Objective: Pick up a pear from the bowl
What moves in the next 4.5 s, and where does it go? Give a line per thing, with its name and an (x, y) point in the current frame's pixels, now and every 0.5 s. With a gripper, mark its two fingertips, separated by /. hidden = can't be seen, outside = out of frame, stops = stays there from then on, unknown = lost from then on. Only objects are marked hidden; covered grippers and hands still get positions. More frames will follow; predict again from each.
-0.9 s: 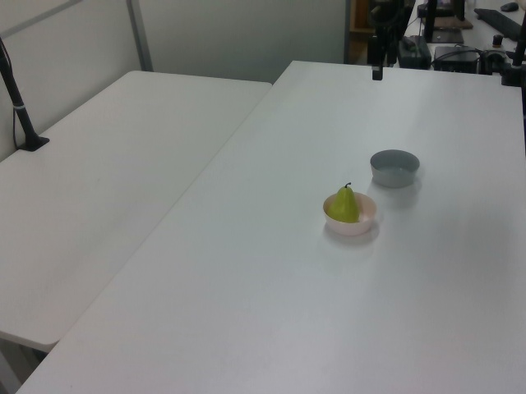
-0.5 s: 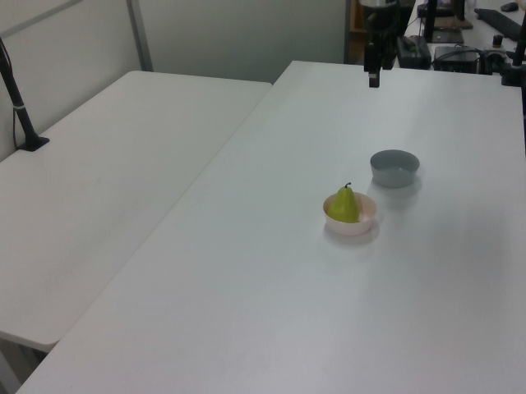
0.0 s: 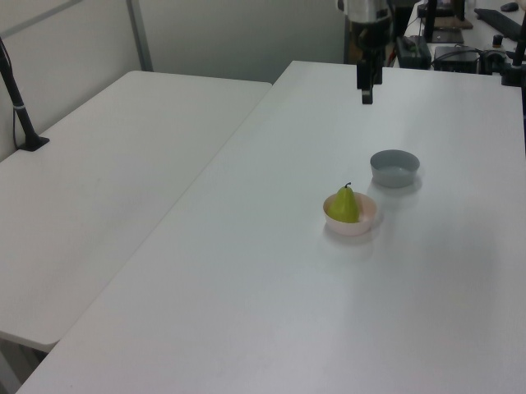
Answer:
green pear: (344, 209) (344, 209) (344, 208) (345, 205) (343, 191) (343, 136) (344, 125) (341, 141) (336, 151) (336, 151)
gripper: (377, 86)/(368, 104) (356, 145)/(354, 168) (343, 188)/(345, 214) (344, 199)/(348, 222) (342, 188)/(345, 211) (347, 130)/(343, 149) (348, 122)/(341, 139) (345, 139)/(339, 157) (344, 137)/(336, 158) (346, 104)/(336, 123)

